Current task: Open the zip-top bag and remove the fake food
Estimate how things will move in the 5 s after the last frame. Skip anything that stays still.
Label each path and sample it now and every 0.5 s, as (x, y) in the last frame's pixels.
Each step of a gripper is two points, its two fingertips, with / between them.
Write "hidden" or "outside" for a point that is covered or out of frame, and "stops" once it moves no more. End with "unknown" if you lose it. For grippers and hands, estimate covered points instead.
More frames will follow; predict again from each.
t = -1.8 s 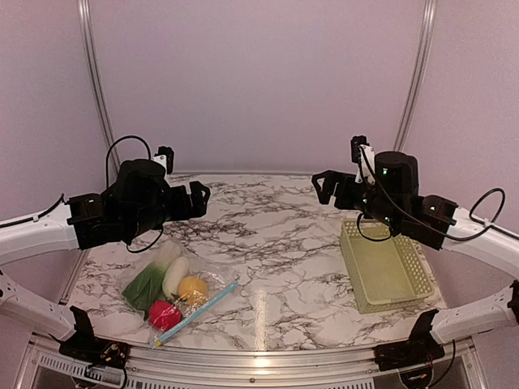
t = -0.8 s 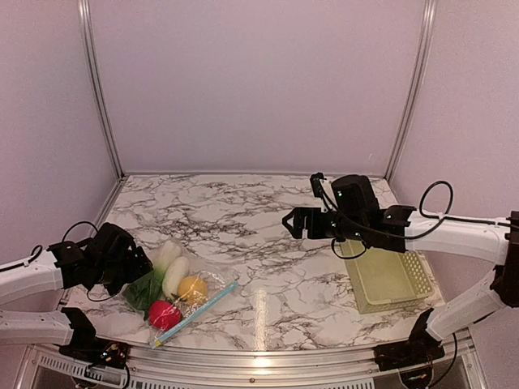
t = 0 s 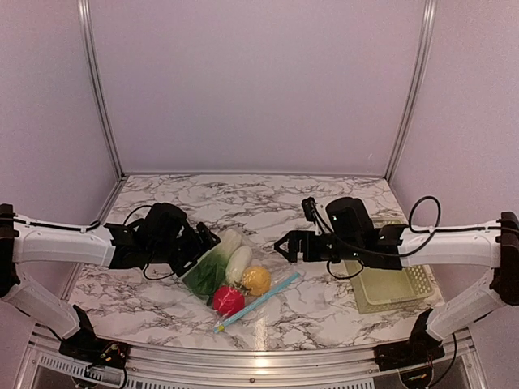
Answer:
clear zip-top bag with blue seal: (239, 280) (239, 280) (239, 280) (238, 280) (221, 259) (220, 263) stops
red fake tomato: (229, 301) (229, 301) (229, 301) (229, 301) (230, 273) (221, 282) (217, 287) stops
yellow-orange fake fruit: (256, 280) (256, 280) (256, 280) (256, 280) (241, 245) (240, 258) (240, 263) stops
white oblong fake vegetable: (238, 265) (238, 265) (238, 265) (238, 265) (221, 248) (220, 251) stops
green and white fake bok choy: (213, 266) (213, 266) (213, 266) (213, 266) (202, 256) (197, 256) stops
robot's left gripper: (196, 262)/(219, 240) (192, 289)/(215, 271) (181, 299)/(202, 279) (180, 301)/(200, 280) (181, 299)/(198, 277) (195, 294)/(208, 276) (195, 295)/(205, 278) (190, 304)/(199, 290) (189, 305)/(196, 293) (188, 312)/(195, 301) (189, 314)/(196, 303)
robot's right gripper: (274, 247)/(300, 247) (267, 282)/(287, 285) (263, 285)/(279, 291) (255, 290)/(273, 296) (242, 244)/(257, 251) (241, 274)/(257, 278) (230, 294)/(242, 298) (218, 321)/(227, 323) (213, 320)/(220, 322) (213, 317)/(217, 319) (213, 312)/(217, 314)

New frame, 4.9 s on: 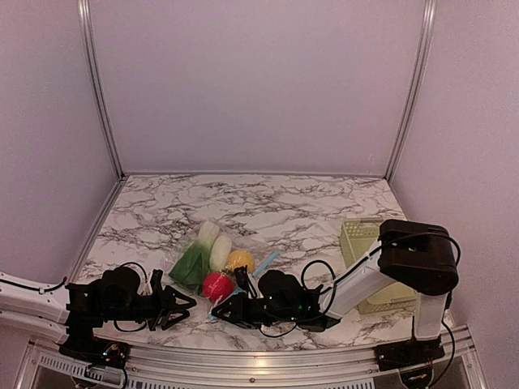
robot's left gripper: (189, 314)/(195, 303) (193, 314)/(198, 306) (200, 311)/(204, 304) (204, 311)/(209, 304) (205, 313)/(209, 307) (206, 306)/(208, 303) (206, 302)/(206, 302) (204, 302)/(204, 302) (203, 305)/(203, 305) (201, 304)/(201, 304) (199, 304)/(199, 304)
robot's right gripper: (213, 312)/(218, 314) (212, 312)/(213, 312) (211, 312)/(212, 312) (210, 312)/(211, 312) (211, 312)/(212, 312) (208, 309)/(209, 309) (208, 305)/(209, 306) (213, 301)/(213, 302) (221, 297)/(222, 298) (233, 288)/(234, 288) (247, 275)/(248, 275)

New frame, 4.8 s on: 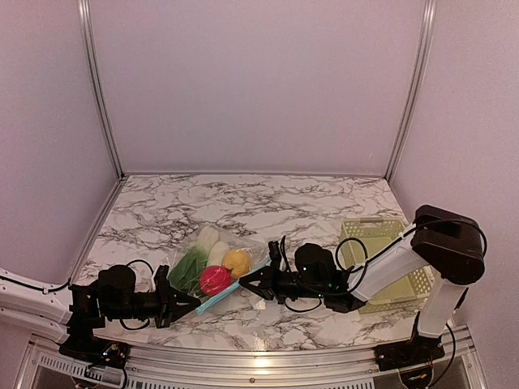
clear zip-top bag with blue seal: (217, 264) (215, 263) (214, 262) (214, 260) (220, 259) (224, 249) (219, 243) stops
red fake tomato: (215, 280) (214, 278) (212, 276) (211, 273) (217, 270) (223, 257) (198, 242) (196, 243) (196, 245) stops
yellow-orange fake fruit: (237, 263) (236, 261) (234, 259) (232, 254) (233, 246) (232, 229) (227, 228) (229, 228) stops
white oblong fake vegetable: (217, 258) (217, 257) (216, 256) (215, 255) (218, 251) (230, 249) (232, 250) stops
green and white fake bok choy: (193, 262) (192, 261) (191, 261) (191, 260) (194, 259) (206, 259) stops
robot's left gripper: (200, 304)/(200, 304) (197, 302)/(197, 302) (197, 301)/(197, 301) (197, 300)/(197, 300) (197, 300)/(199, 295) (199, 264)/(210, 255) (190, 233)/(208, 233) (181, 228)/(199, 232) (188, 229)/(205, 235) (190, 227)/(206, 233) (202, 232)/(205, 233)
robot's right gripper: (242, 279)/(243, 280) (252, 268)/(253, 268) (263, 255)/(263, 255) (269, 240)/(270, 241) (270, 228)/(271, 229) (260, 207)/(261, 207) (234, 194)/(235, 195) (234, 196)/(235, 197) (234, 196)/(235, 197) (234, 198)/(235, 198) (231, 199)/(232, 200)

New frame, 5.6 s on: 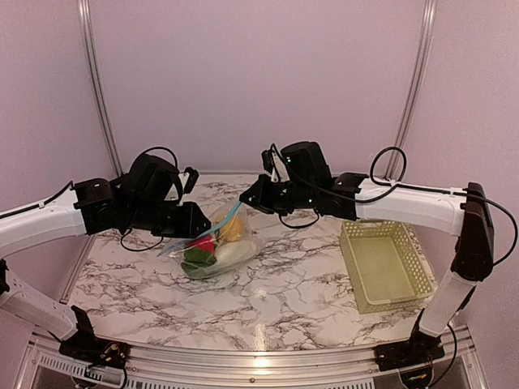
clear zip-top bag with blue seal: (218, 244) (218, 243) (218, 243) (218, 243) (218, 243) (218, 244) (220, 245) (228, 250) (242, 254) (240, 256) (237, 258)
red fake tomato: (200, 246) (201, 242) (202, 242) (202, 242) (202, 242) (202, 244) (204, 245) (221, 250) (242, 262) (240, 265) (238, 268)
yellow-orange fake fruit: (231, 228) (231, 228) (231, 228) (231, 228) (231, 229) (232, 229) (232, 231) (236, 232) (249, 238) stops
white oblong fake vegetable: (234, 252) (235, 252) (235, 252) (235, 252) (235, 252) (235, 253) (236, 255) (245, 256) (255, 260) (255, 262) hidden
green and white fake bok choy: (205, 254) (205, 254) (205, 254) (205, 254) (205, 254) (205, 255) (207, 256) (217, 262) (231, 264) stops
robot's left gripper: (204, 226)/(210, 226) (161, 228)/(178, 232) (164, 238)/(180, 244) (166, 239)/(178, 244) (168, 235)/(178, 239) (172, 235)/(183, 239) (182, 237)/(183, 237) (201, 235)/(201, 235) (226, 239)/(226, 239) (225, 246)/(225, 246) (227, 246)/(227, 246)
robot's right gripper: (242, 198)/(243, 198) (245, 196)/(246, 197) (245, 197)/(246, 198) (245, 198)/(246, 199) (245, 198)/(246, 199) (243, 200)/(244, 201) (243, 203)/(244, 203) (237, 201)/(255, 205) (251, 221)/(267, 222) (241, 237)/(260, 233) (228, 260)/(248, 253)

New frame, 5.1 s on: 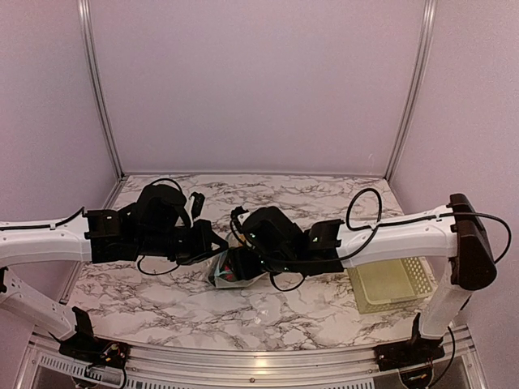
clear zip-top bag with blue seal: (237, 258) (237, 259) (238, 259) (239, 258) (241, 256) (243, 255) (244, 255) (245, 255) (247, 254) (252, 253) (255, 252)
red fake tomato: (238, 268) (237, 269) (238, 268) (247, 256) (274, 240) (336, 232) (372, 232) (364, 239) (365, 241) stops
yellow-orange fake fruit: (250, 241) hidden hidden (251, 241) (252, 241) (253, 241) (253, 241) (254, 241) (255, 240) (258, 238) (261, 237)
white oblong fake vegetable: hidden hidden hidden hidden (251, 262) (251, 262) (251, 262) (251, 262) (253, 261) (257, 258) (261, 256)
green and white fake bok choy: (228, 263) (228, 263) (227, 263) (228, 262) (229, 259) (230, 259) (230, 259) (230, 259) (231, 259) (235, 258) (238, 259)
robot's left gripper: (227, 246)/(227, 246) (227, 249)/(227, 249) (229, 251)/(229, 251) (226, 249)/(226, 249) (224, 247)/(224, 247) (225, 249)/(225, 249) (226, 249)/(226, 249) (227, 248)/(227, 248) (228, 249)/(228, 249) (244, 248)/(244, 248) (248, 248)/(248, 248)
robot's right gripper: (226, 262)/(247, 254) (226, 280)/(251, 268) (230, 271)/(251, 263) (239, 259)/(261, 252) (268, 240)/(290, 236) (346, 212)/(365, 218) (363, 229)/(380, 237) (355, 230)/(376, 240) (354, 219)/(376, 227) (312, 237)/(329, 237) (262, 252)/(282, 250)

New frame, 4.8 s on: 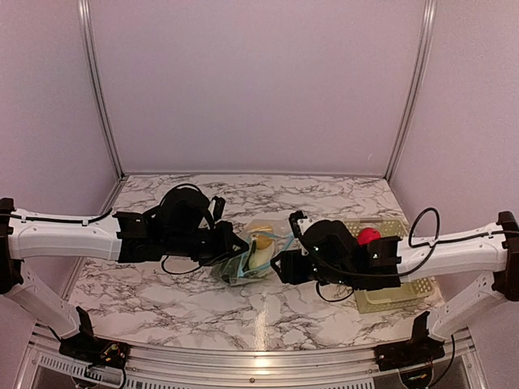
robot's left gripper: (248, 248)/(248, 248) (250, 247)/(250, 247) (239, 242)/(253, 234) (235, 223)/(242, 219) (254, 225)/(260, 222) (256, 226)/(259, 224) (240, 217)/(249, 212) (219, 242)/(228, 239) (231, 241)/(240, 240) (237, 240)/(246, 239) (237, 244)/(247, 244)
robot's right gripper: (272, 262)/(291, 259) (257, 243)/(277, 241) (254, 237)/(276, 234) (256, 240)/(278, 235) (252, 244)/(276, 236) (249, 243)/(272, 234) stops

